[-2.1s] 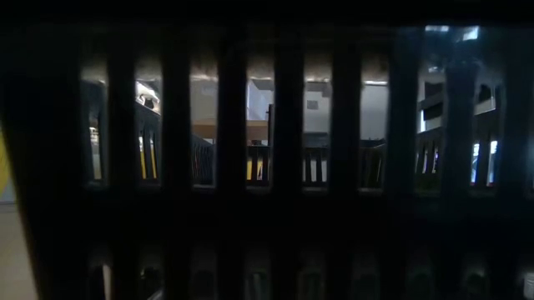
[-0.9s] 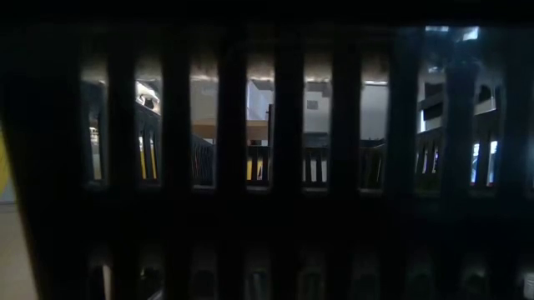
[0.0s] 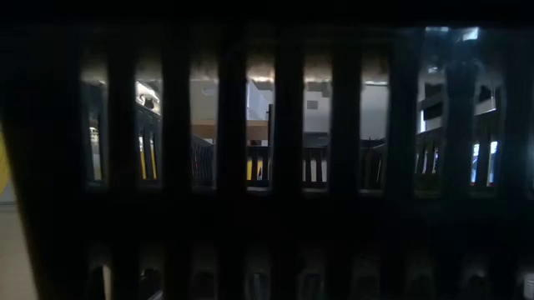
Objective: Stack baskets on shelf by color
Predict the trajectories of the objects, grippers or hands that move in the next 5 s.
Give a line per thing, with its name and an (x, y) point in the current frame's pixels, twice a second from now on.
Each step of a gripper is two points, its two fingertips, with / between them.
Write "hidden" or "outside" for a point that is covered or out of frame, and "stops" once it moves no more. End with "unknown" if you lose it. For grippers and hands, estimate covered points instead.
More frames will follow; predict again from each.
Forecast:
left gripper: outside outside outside outside outside outside outside outside outside (258, 99)/(270, 99) (244, 110)/(257, 114)

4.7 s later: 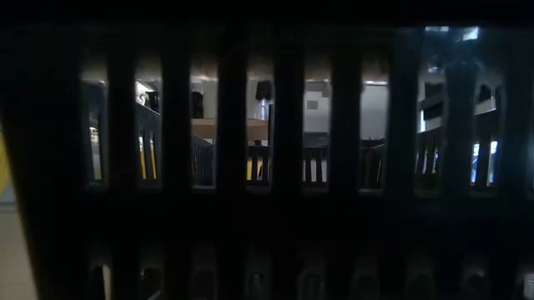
yellow plastic basket: (204, 173) (204, 173) (204, 173) (204, 173) (204, 173) (204, 173) (204, 172) (204, 171) (205, 145) (205, 103) (209, 88)
left gripper: (258, 99)/(270, 99) (235, 117)/(249, 124) (236, 127)/(254, 133) (231, 137)/(248, 141) (231, 149)/(247, 151) (233, 155)/(244, 157) (234, 156)/(242, 157) (234, 155)/(241, 156) (233, 129)/(239, 130) (231, 87)/(237, 88) outside

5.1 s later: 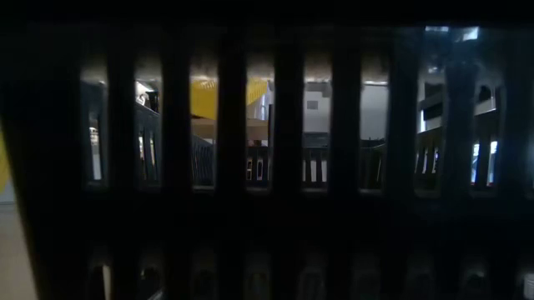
yellow plastic basket: (210, 87) (210, 88) (209, 87) (195, 65) hidden hidden hidden hidden hidden hidden hidden

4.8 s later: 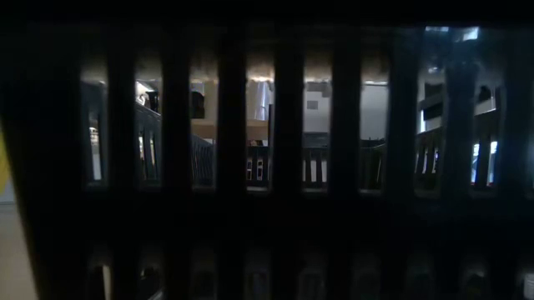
yellow plastic basket: hidden hidden hidden hidden (133, 84) (129, 98) (128, 102) stops

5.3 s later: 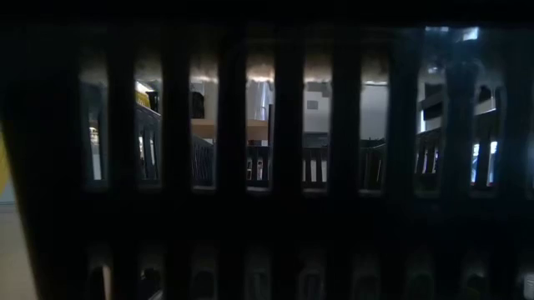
off-white plastic basket: (342, 173) (342, 173) (342, 173) (342, 173) (342, 173) (342, 173) (343, 163) (344, 147) (345, 133) hidden hidden
right gripper: outside outside outside (325, 142)/(344, 142) (325, 144)/(344, 144) (328, 157)/(342, 157) (331, 153)/(340, 153) (333, 134)/(340, 134) (334, 119)/(340, 119) outside outside

